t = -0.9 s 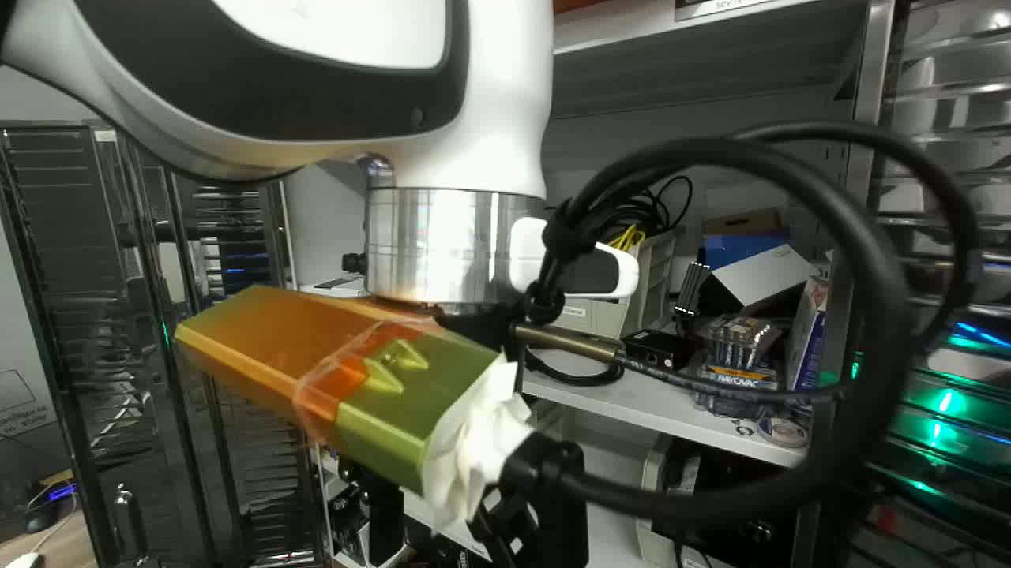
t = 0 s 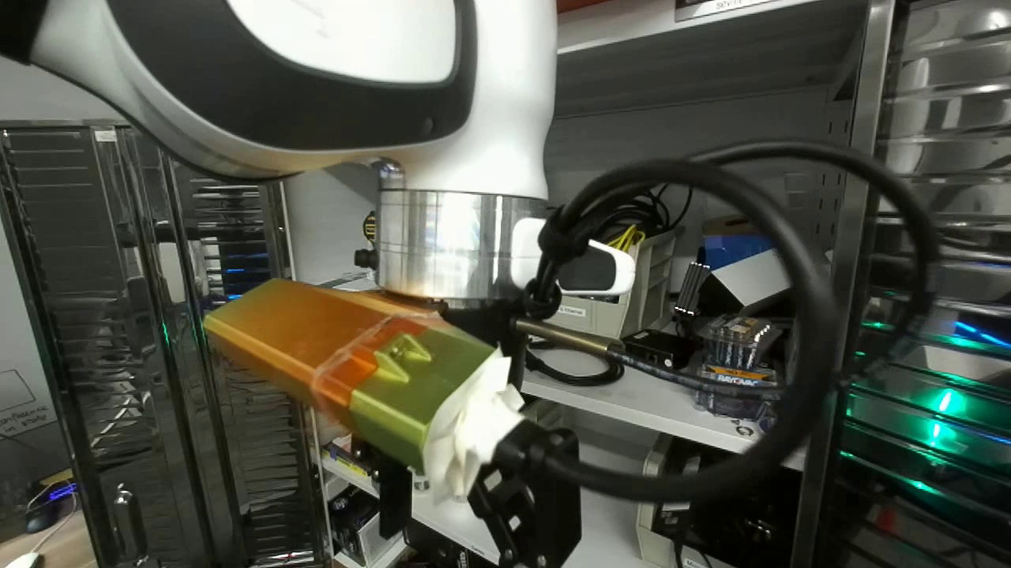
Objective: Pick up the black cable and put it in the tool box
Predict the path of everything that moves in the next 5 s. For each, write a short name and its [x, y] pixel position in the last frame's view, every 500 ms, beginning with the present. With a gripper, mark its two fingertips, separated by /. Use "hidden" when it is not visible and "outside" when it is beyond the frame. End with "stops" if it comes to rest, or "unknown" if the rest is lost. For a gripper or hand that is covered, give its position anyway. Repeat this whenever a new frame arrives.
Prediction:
coiled black cable: [569, 358] [569, 358] [569, 358] [569, 358] [569, 358] [569, 358] [569, 358] [566, 358] [562, 358] [558, 358] [567, 299]
gripper: outside/[399, 539] [519, 466]/[453, 424] [563, 402]/[517, 365] [576, 388]/[542, 350] [572, 374]/[549, 338] [574, 403]/[551, 371] [574, 389]/[552, 360] [574, 397]/[564, 385] [571, 394]/[567, 390] [582, 391]/[577, 386] [587, 325]/[584, 320]

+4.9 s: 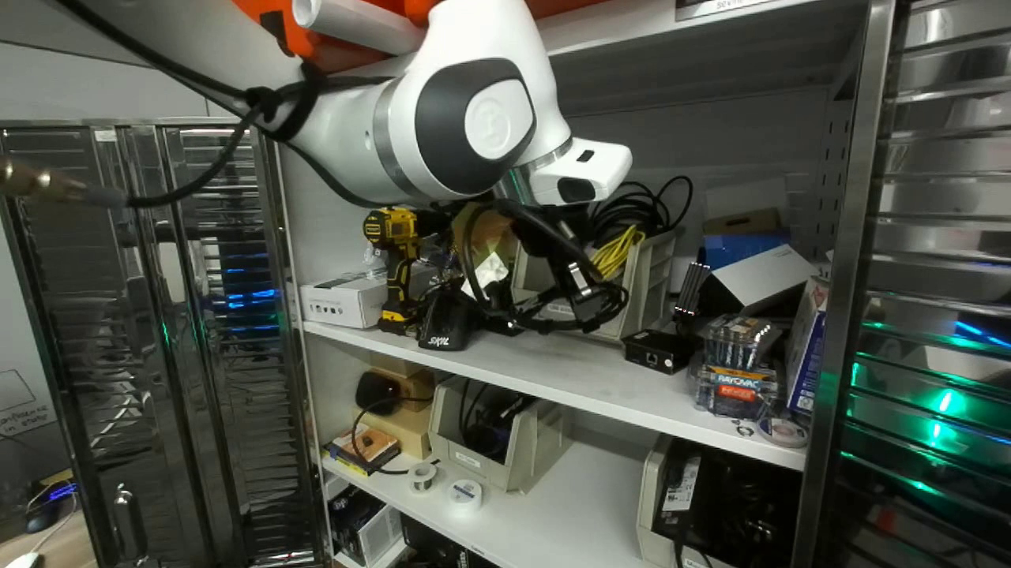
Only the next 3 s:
coiled black cable: [567, 305] [570, 262] [579, 235] [593, 237] [599, 244] stops
gripper: [592, 331]/[588, 326] [570, 284]/[568, 278] [599, 251]/[597, 245] [604, 261]/[603, 255] [609, 271]/[605, 257] [597, 271]/[580, 237] [551, 306]/[527, 268]

